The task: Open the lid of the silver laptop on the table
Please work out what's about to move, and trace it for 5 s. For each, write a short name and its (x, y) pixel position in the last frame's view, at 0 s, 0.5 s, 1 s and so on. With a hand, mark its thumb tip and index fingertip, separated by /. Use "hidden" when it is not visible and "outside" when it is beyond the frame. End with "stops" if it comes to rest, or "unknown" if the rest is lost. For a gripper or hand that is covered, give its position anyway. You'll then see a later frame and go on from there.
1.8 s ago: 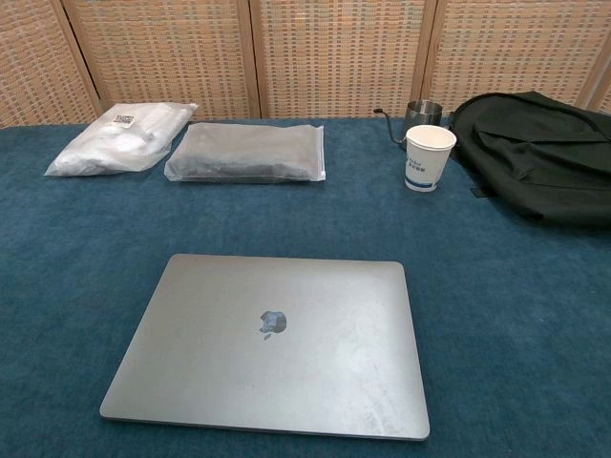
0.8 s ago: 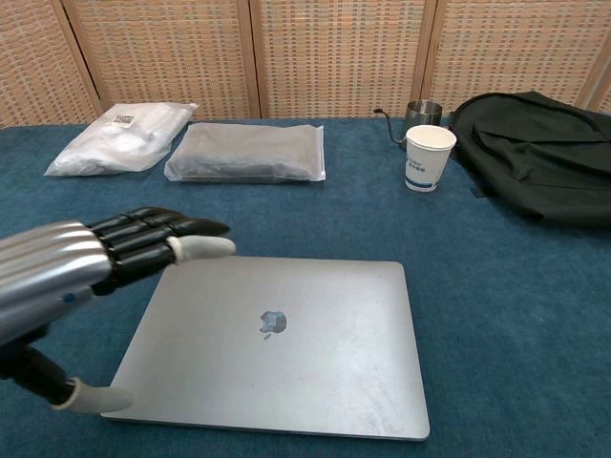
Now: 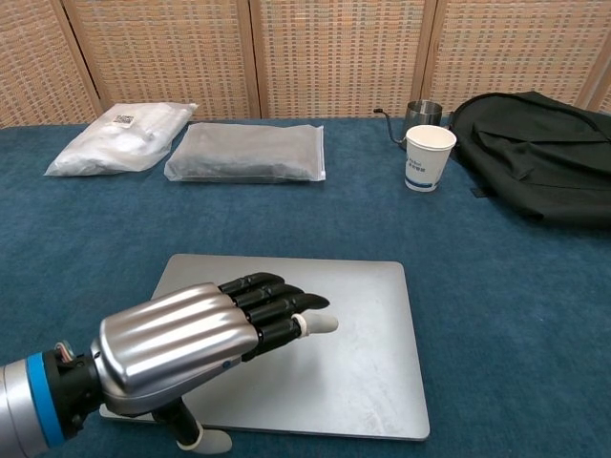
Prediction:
silver laptop: (273, 345) (273, 345) (273, 345) (273, 345) (274, 343) (281, 334) (289, 318) (294, 295) (297, 273) (295, 255) (298, 248)
left robot hand: (230, 443)/(337, 323) (245, 445)/(353, 332) (252, 443)/(361, 331) (256, 443)/(365, 331) (263, 439)/(367, 323) (272, 422)/(365, 322) (283, 389)/(367, 306) (295, 333)/(364, 247) (301, 290)/(358, 204) (298, 271)/(349, 191) (303, 246)/(356, 166)

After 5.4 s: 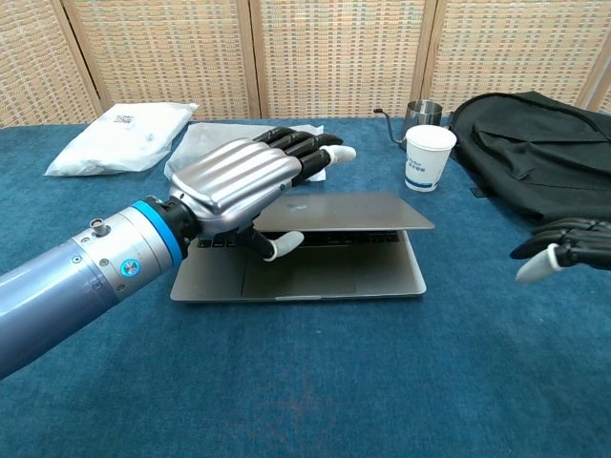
silver laptop: (298, 247) (296, 246) (294, 245) (294, 245) (294, 243) (294, 236) (295, 224) (296, 210) (296, 187) (296, 177) (296, 174)
left robot hand: (303, 236)/(354, 154) (295, 220)/(347, 137) (290, 211)/(341, 128) (292, 212)/(342, 129) (288, 203)/(337, 121) (281, 186)/(328, 104) (268, 165)/(311, 85) (242, 146)/(279, 70) (229, 110)/(261, 34) (228, 88)/(253, 14) (213, 75)/(232, 5)
right robot hand: (609, 298)/(518, 279) (511, 285)/(432, 288) (445, 286)/(379, 280) (426, 302)/(368, 293) (420, 310)/(366, 302) (424, 310)/(372, 304) (430, 308)/(377, 301) (437, 303)/(385, 298) (440, 301)/(388, 294) stops

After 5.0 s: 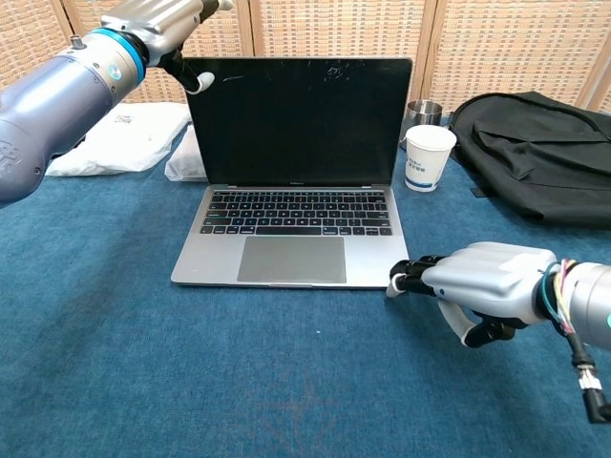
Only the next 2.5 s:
left robot hand: (213, 75)/(232, 5) (207, 72)/(222, 2) (204, 63)/(216, 0) (195, 38)/(203, 0) (97, 26)/(105, 0) outside
right robot hand: (442, 301)/(389, 295) (445, 298)/(393, 294) (451, 295)/(400, 293) (463, 248)/(405, 247) (576, 134)/(503, 123) outside

